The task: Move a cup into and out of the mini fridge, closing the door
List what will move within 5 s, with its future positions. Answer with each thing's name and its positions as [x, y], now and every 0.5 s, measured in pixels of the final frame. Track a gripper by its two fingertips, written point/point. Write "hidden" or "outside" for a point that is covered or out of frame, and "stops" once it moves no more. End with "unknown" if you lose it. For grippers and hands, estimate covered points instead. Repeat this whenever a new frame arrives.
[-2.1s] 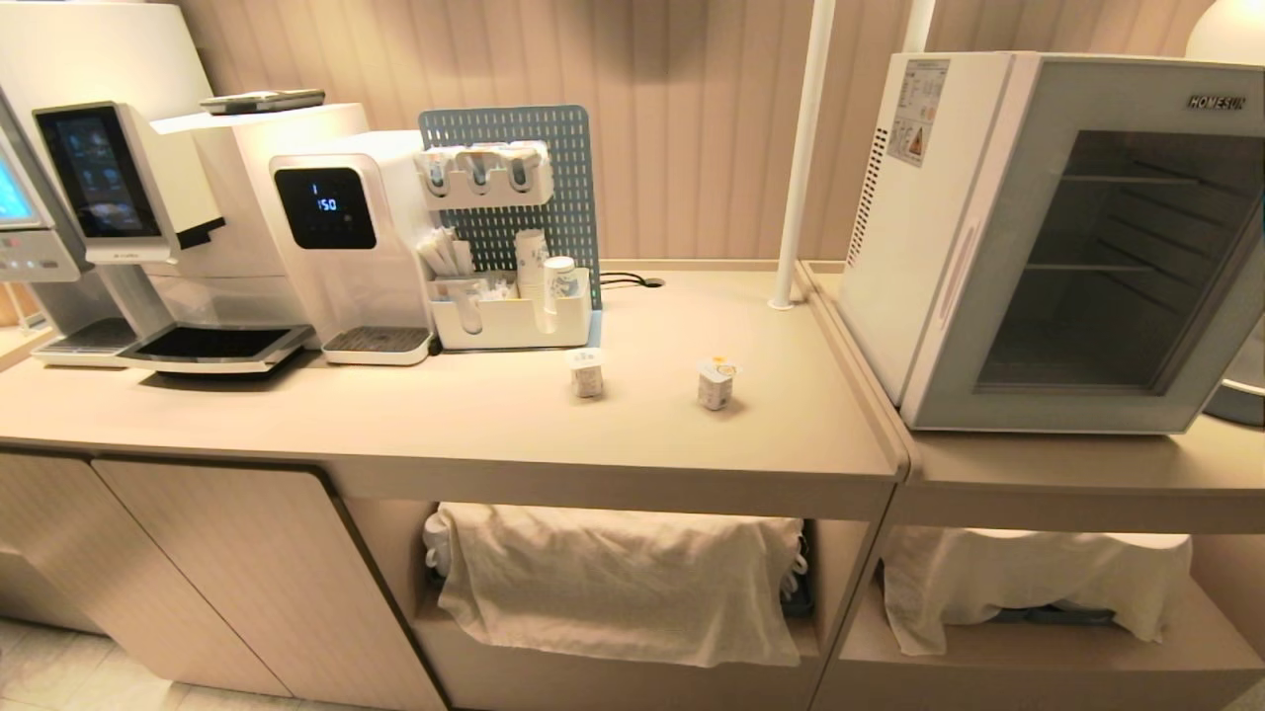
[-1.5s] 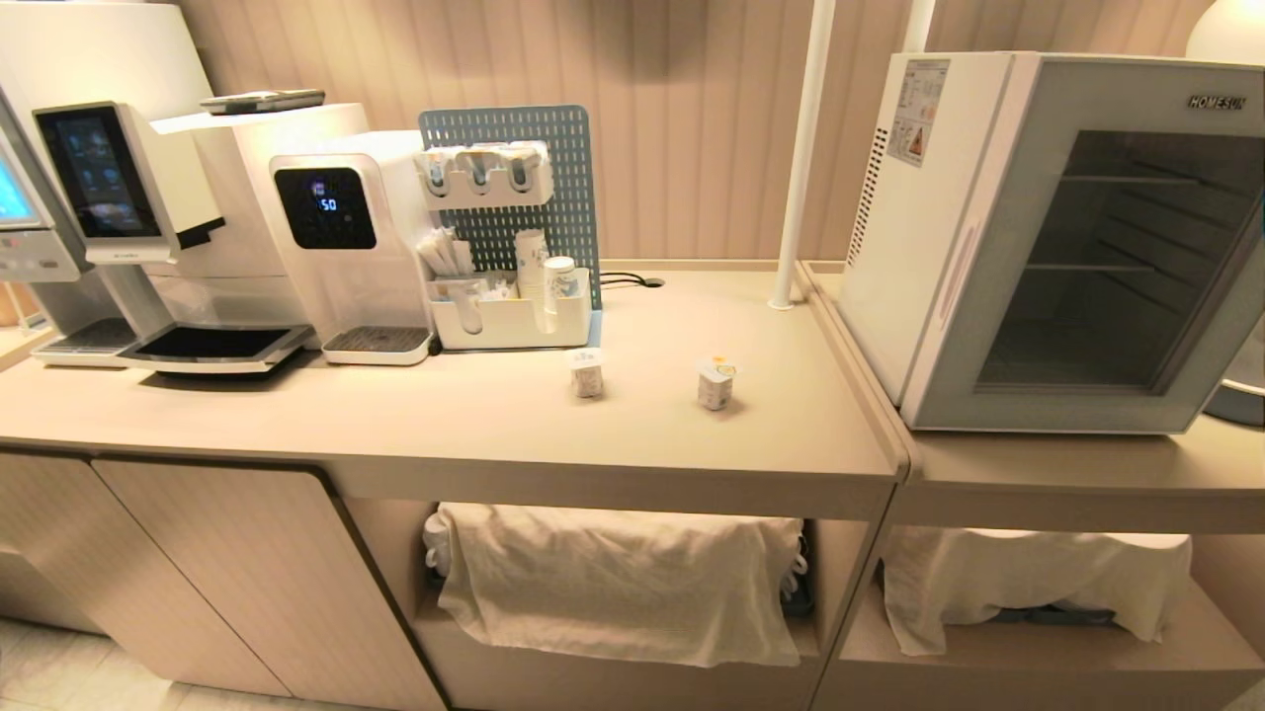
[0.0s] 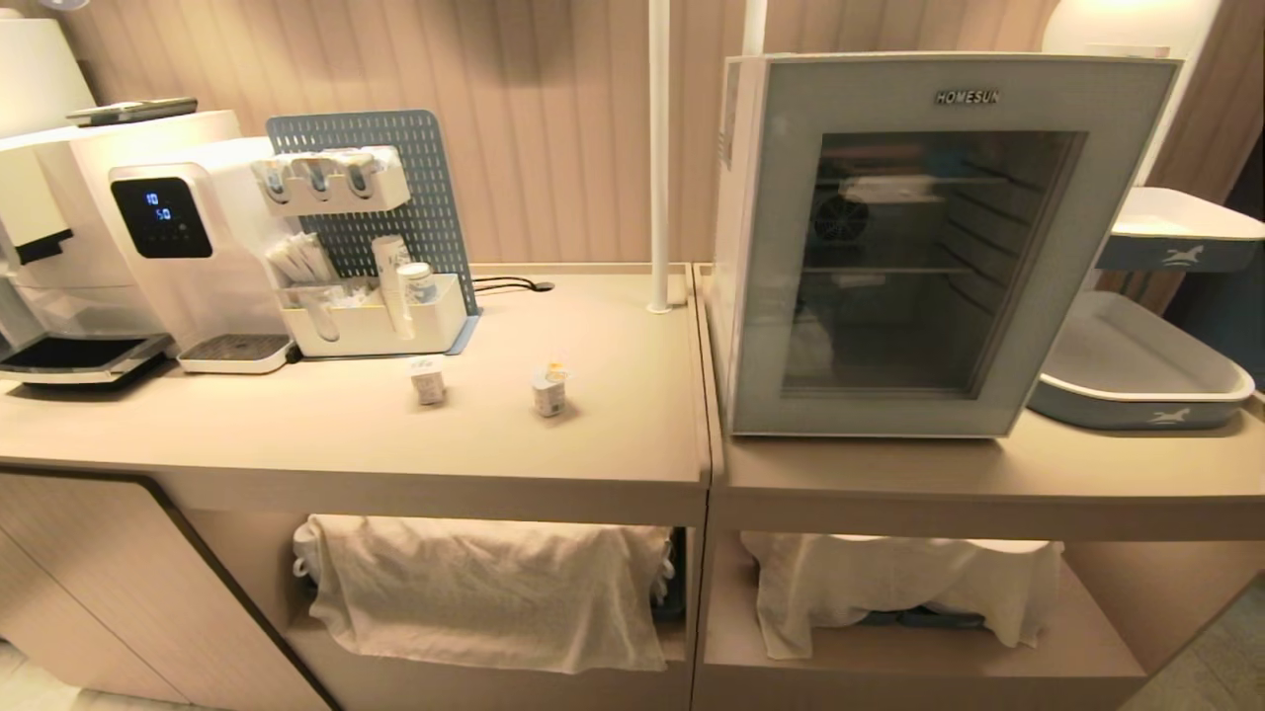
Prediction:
small white yogurt cup with orange-marked lid: [550, 391] [484, 393] [436, 403] [393, 415] [367, 424] stops
mini fridge door with glass window: [921, 257] [834, 258] [781, 265] [736, 274] [711, 279] stops
robot's left gripper: outside outside outside outside outside outside outside [296, 175]/[296, 174] [417, 302]/[420, 307] [481, 318]/[485, 334] [514, 325]/[521, 350]

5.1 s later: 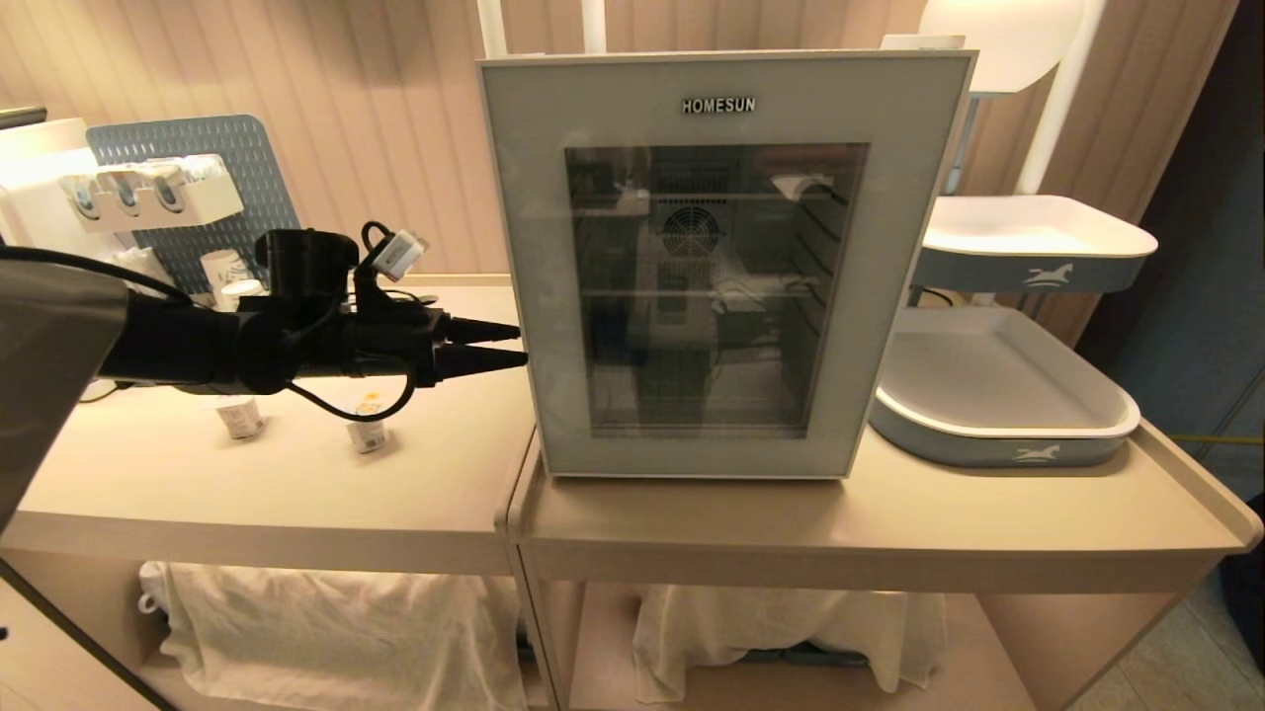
mini fridge door with glass window: [712, 280] [712, 280] [779, 312] [852, 346] [962, 369] [1082, 343] [1073, 309] [1051, 290] [1047, 286] [1040, 281] [1018, 268]
robot's left gripper: [516, 326]/[523, 351] [537, 332]/[544, 359] [530, 360]/[534, 392] [547, 395]/[535, 467] [537, 465]/[478, 708] [101, 330]/[129, 324] outside outside outside outside outside

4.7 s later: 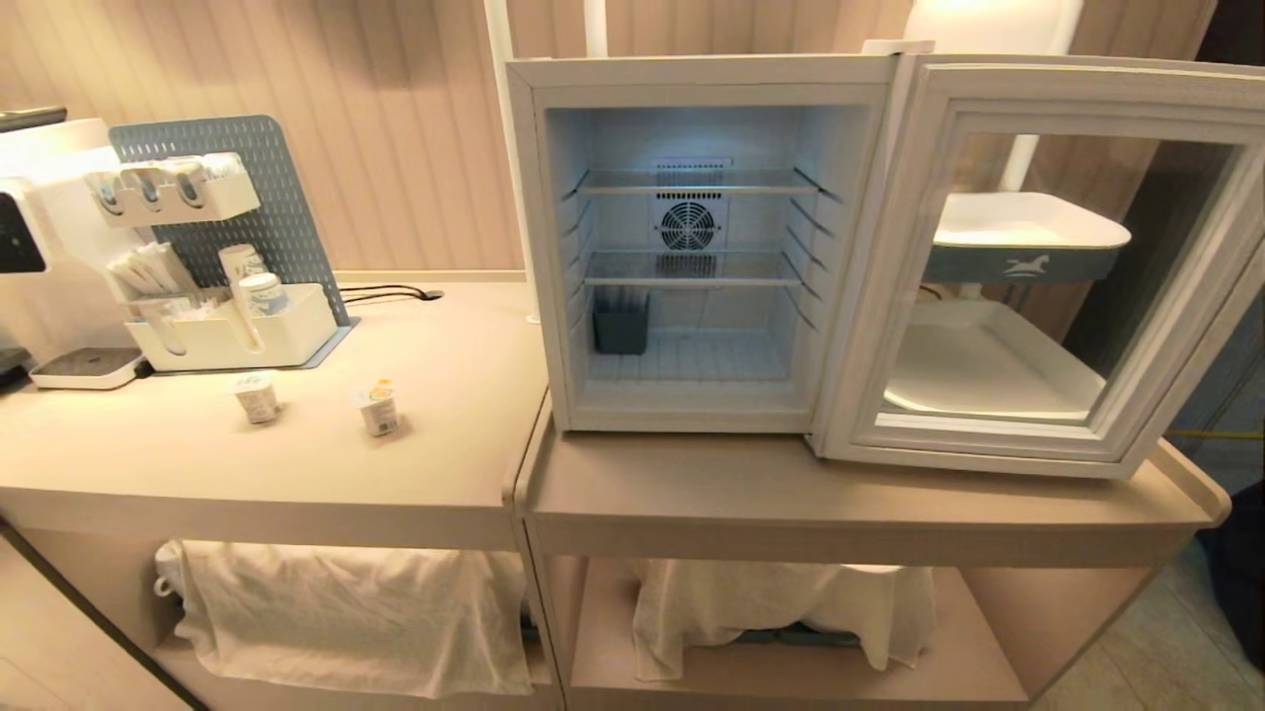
small white yogurt cup with orange-marked lid: [377, 409] [379, 398] [435, 394] [498, 392] [563, 390] [628, 388] [694, 385] [755, 385] [761, 387] [766, 392] [774, 409]
mini fridge door with glass window: [1030, 275] [1008, 262] [1067, 259] [1124, 258] [1176, 257] [1222, 267] [1253, 296] [1245, 362] [1248, 374] [1249, 387] [1251, 408]

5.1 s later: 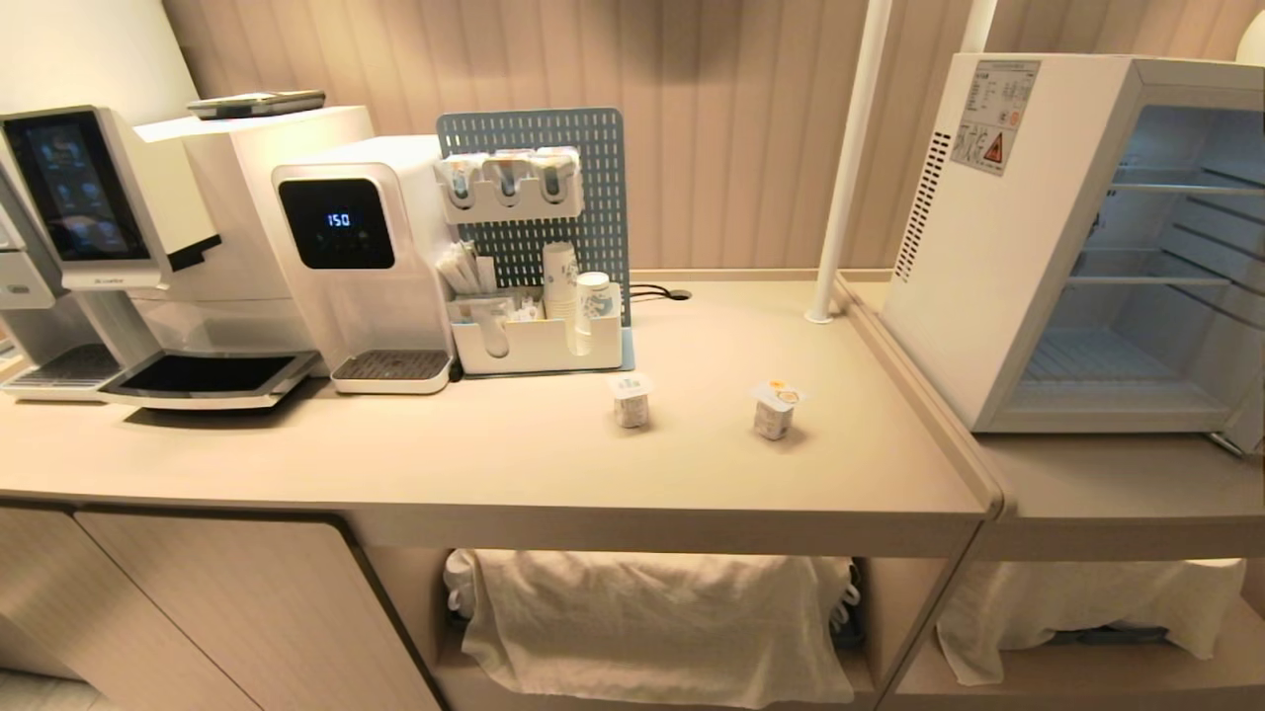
small white yogurt cup with orange-marked lid: [775, 411] [775, 411] [775, 411] [775, 411] [775, 411] [775, 411] [775, 411] [777, 410] [791, 406] [847, 383] [1034, 379]
robot's right gripper: outside outside [1113, 446]/[1114, 445] [890, 461]/[915, 444] [810, 427]/[858, 404] [778, 442]/[833, 415] [764, 434]/[819, 407] [750, 425]/[804, 398] [768, 423]/[792, 411] [811, 400]/[836, 389] [967, 374]/[1005, 361]

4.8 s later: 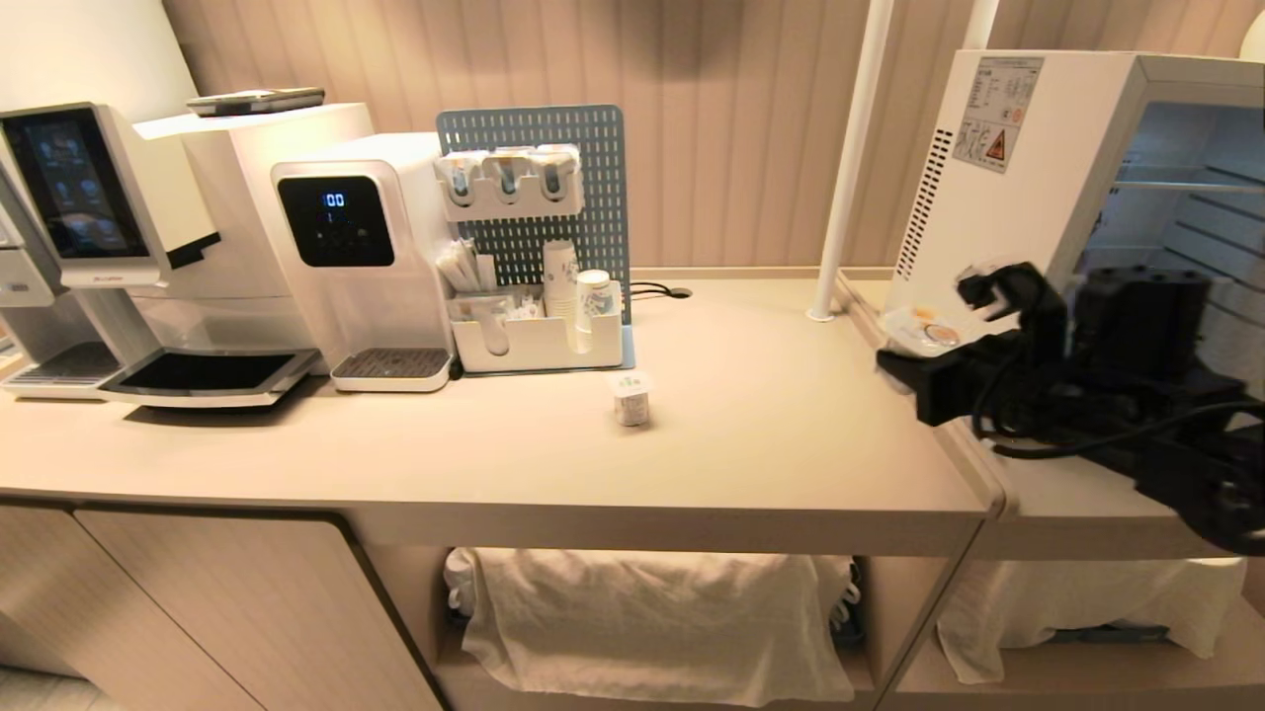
small white yogurt cup with orange-marked lid: [917, 350] [1210, 424] hidden hidden hidden hidden hidden hidden hidden hidden hidden
mini fridge door with glass window: hidden hidden [1251, 411] [1251, 411] [1251, 411] [1246, 395] [1241, 351] [1231, 300] [1205, 282] [1216, 307] [1239, 335]
robot's right gripper: [881, 374]/[912, 361] [1154, 431]/[1207, 426] outside outside outside outside stops

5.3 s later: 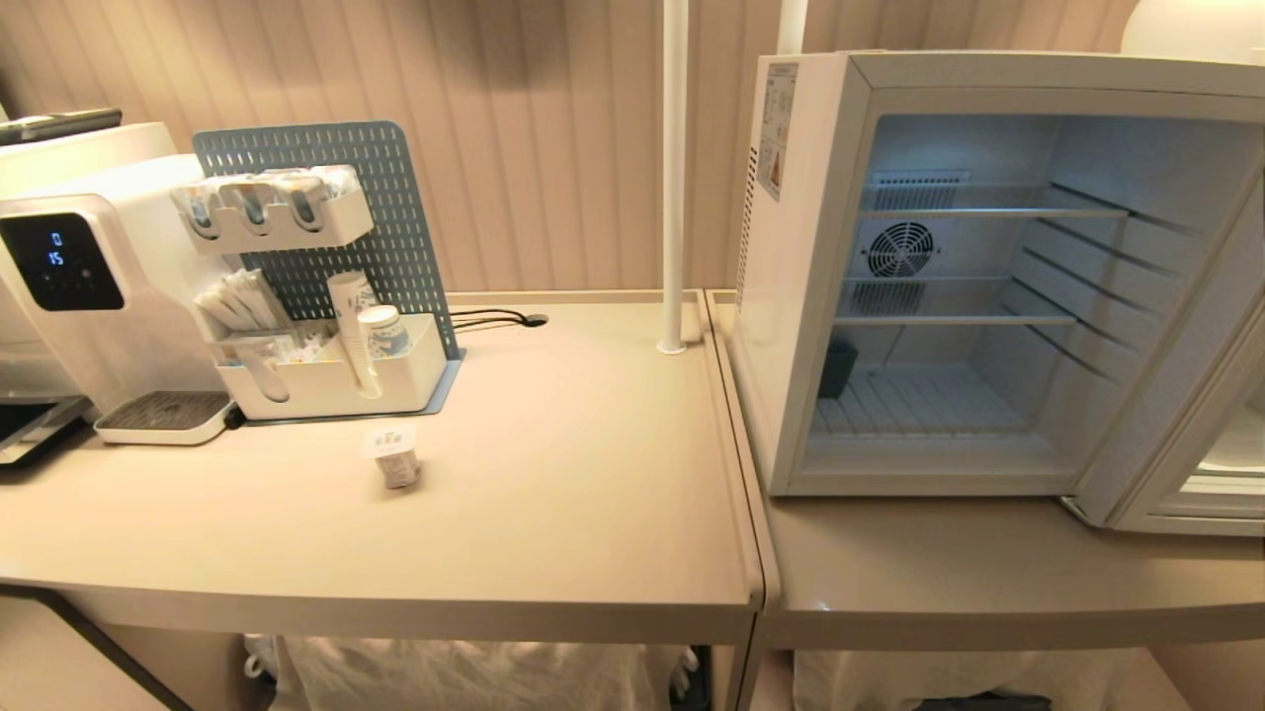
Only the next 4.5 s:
small white yogurt cup with orange-marked lid: hidden hidden [1129, 247] [982, 266] [942, 283] [926, 289] stops
robot's right gripper: outside outside [1071, 275]/[1112, 275] [942, 285]/[975, 285] [914, 304]/[946, 303] [899, 314]/[930, 313] [891, 313]/[920, 312] [886, 326]/[914, 325] [877, 327]/[931, 325] [884, 324]/[956, 321]

